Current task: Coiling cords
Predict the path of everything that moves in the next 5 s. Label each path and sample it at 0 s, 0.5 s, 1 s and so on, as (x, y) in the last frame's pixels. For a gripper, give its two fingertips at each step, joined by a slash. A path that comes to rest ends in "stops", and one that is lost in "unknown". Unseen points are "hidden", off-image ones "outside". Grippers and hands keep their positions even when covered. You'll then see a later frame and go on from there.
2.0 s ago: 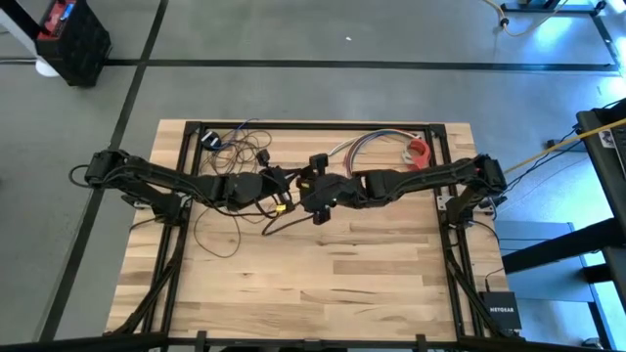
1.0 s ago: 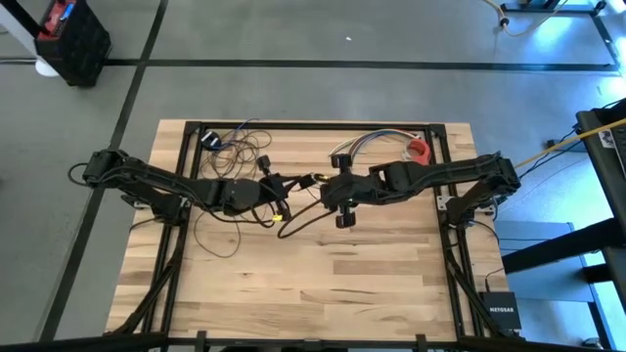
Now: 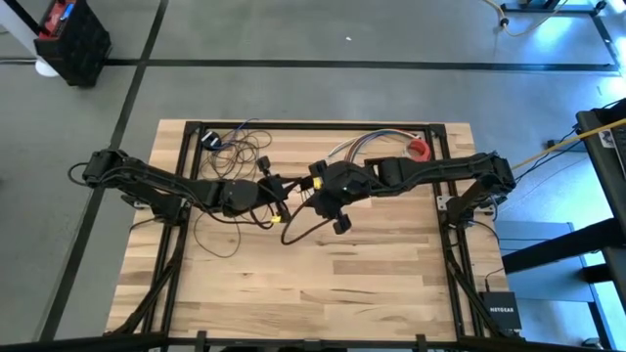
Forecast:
black power adapter: (306, 183) (307, 183) (308, 182) (308, 181) (309, 180) (331, 178) hidden hidden hidden hidden (340, 192)
thin black cord: (248, 212) (248, 212) (249, 212) (251, 211) (252, 210) (263, 206) (276, 203) (289, 202) stops
robot's right gripper: (305, 208)/(305, 208) (307, 209)/(307, 209) (298, 198)/(298, 198) (305, 196)/(305, 195) (332, 176)/(332, 175) (333, 172)/(333, 172) (348, 176)/(349, 167) (364, 185)/(367, 171) (355, 191)/(352, 179) (351, 178)/(350, 177) (336, 186)/(336, 186)

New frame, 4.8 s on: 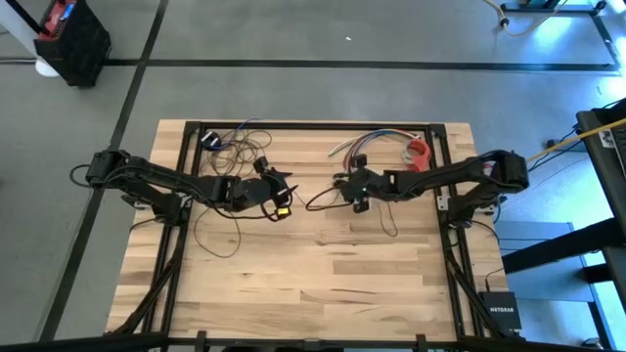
black power adapter: (347, 190) (330, 195) (314, 197) (316, 174) (327, 149) (334, 163) (336, 176) (334, 177) (332, 179) (329, 178) (327, 180)
thin black cord: (293, 202) (291, 204) (289, 205) (286, 201) (281, 198) (277, 199) (275, 199) (273, 199) (270, 199) (266, 198) (264, 198)
robot's left gripper: (292, 174)/(297, 184) (301, 189)/(304, 198) (301, 194)/(303, 202) (301, 194)/(304, 203) (302, 177)/(308, 193) (317, 176)/(321, 193) (333, 190)/(335, 207) (340, 185)/(344, 199) (331, 180)/(332, 181) (299, 158)/(300, 160) (279, 144)/(280, 146)
robot's right gripper: (345, 179)/(345, 179) (324, 199)/(324, 198) (316, 193)/(316, 192) (310, 171)/(310, 170) (332, 146)/(332, 145) (345, 164)/(345, 164) (346, 174)/(346, 173) (343, 176)/(343, 175) (342, 177)/(342, 176) (338, 173)/(338, 172) (336, 177)/(337, 176)

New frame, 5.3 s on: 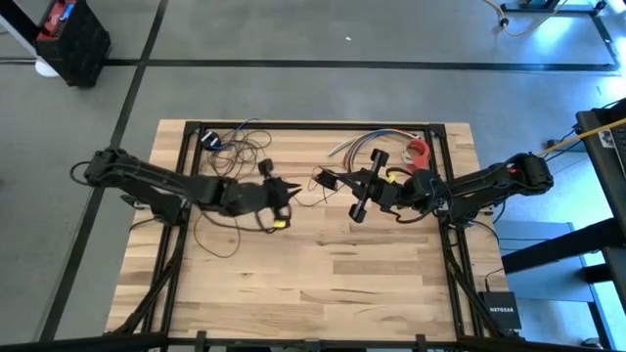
black power adapter: (327, 180) (327, 180) (327, 179) (327, 179) (327, 179) (327, 179) (326, 179) (325, 181) (321, 179) (318, 167) (314, 160)
robot's left gripper: (300, 184)/(301, 187) (312, 188)/(315, 200) (316, 181)/(320, 193) (318, 186)/(319, 188) (318, 189)/(318, 190) (316, 187)/(318, 193) (316, 187)/(316, 187) (294, 160)/(294, 160) (268, 135)/(268, 135) (266, 138)/(266, 138) (275, 140)/(275, 141)
robot's right gripper: (336, 177)/(337, 176) (336, 177)/(337, 176) (336, 176)/(336, 175) (336, 175)/(337, 175) (336, 175)/(337, 175) (336, 175)/(337, 175) (336, 175)/(337, 175) (335, 177)/(336, 176) (328, 180)/(328, 179) (327, 164)/(327, 164) (322, 156)/(322, 156)

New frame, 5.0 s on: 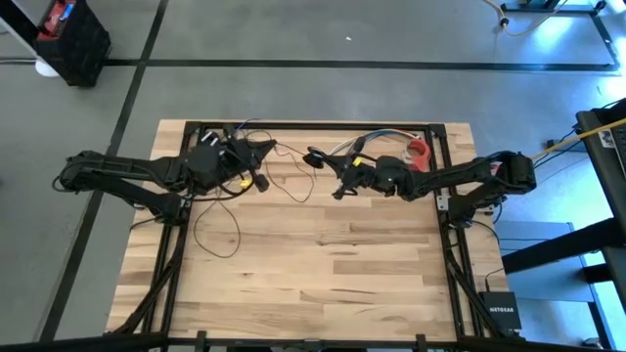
robot's left gripper: (275, 140)/(275, 141) (293, 153)/(293, 153) (314, 171)/(314, 172) (320, 179)/(320, 179) (312, 175)/(312, 175) (301, 159)/(301, 159) (292, 143)/(292, 143) (300, 153)/(300, 153) (296, 154)/(298, 158) (274, 151)/(278, 158) (284, 191)/(285, 199)

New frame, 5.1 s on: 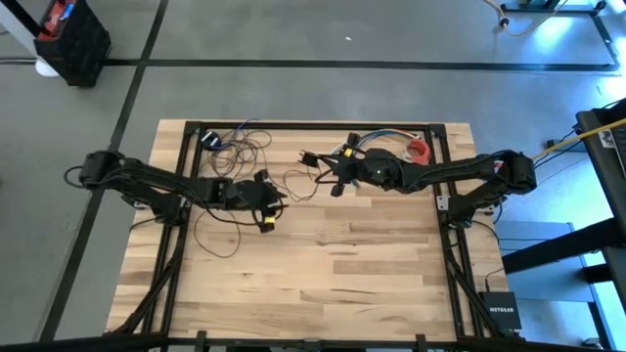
robot's left gripper: (287, 196)/(288, 204) (300, 197)/(301, 204) (302, 194)/(302, 195) (285, 168)/(285, 168) (276, 150)/(276, 150) (286, 161)/(286, 161) (308, 176)/(308, 176) (312, 176)/(312, 176) (303, 173)/(303, 174) (298, 175)/(298, 175) (287, 155)/(287, 155)
robot's right gripper: (319, 156)/(319, 155) (319, 156)/(319, 155) (319, 155)/(319, 155) (316, 159)/(316, 159) (318, 161)/(318, 160) (317, 150)/(317, 149) (310, 153)/(310, 152) (305, 157)/(305, 156) (316, 164)/(316, 163) (321, 167)/(321, 166) (320, 175)/(320, 174)

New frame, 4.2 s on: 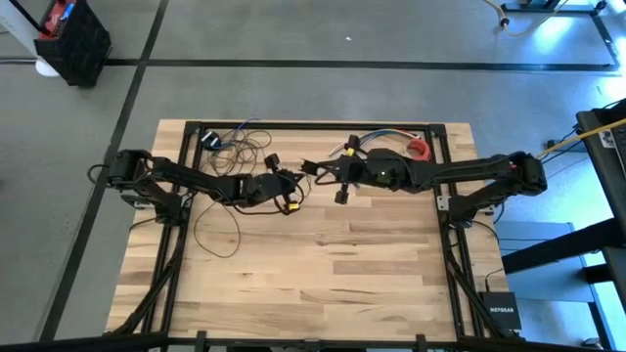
black power adapter: (310, 168) (308, 163) (306, 158) (304, 154) (304, 153) (303, 152) (305, 149) (311, 148) (309, 155) (304, 153) (300, 145)
robot's left gripper: (301, 174)/(302, 175) (294, 172)/(294, 172) (278, 141)/(278, 141) (288, 157)/(288, 157) (309, 170)/(309, 170) (310, 170)/(310, 170) (308, 169)/(308, 169) (305, 166)/(305, 166) (281, 137)/(281, 137) (283, 145)/(283, 145) (301, 154)/(301, 154)
robot's right gripper: (318, 165)/(318, 165) (322, 170)/(322, 170) (318, 171)/(318, 171) (314, 152)/(314, 151) (305, 155)/(305, 155) (306, 154)/(306, 153) (313, 144)/(313, 144) (318, 144)/(318, 143) (321, 155)/(321, 155) (312, 148)/(312, 147) (309, 142)/(309, 141)

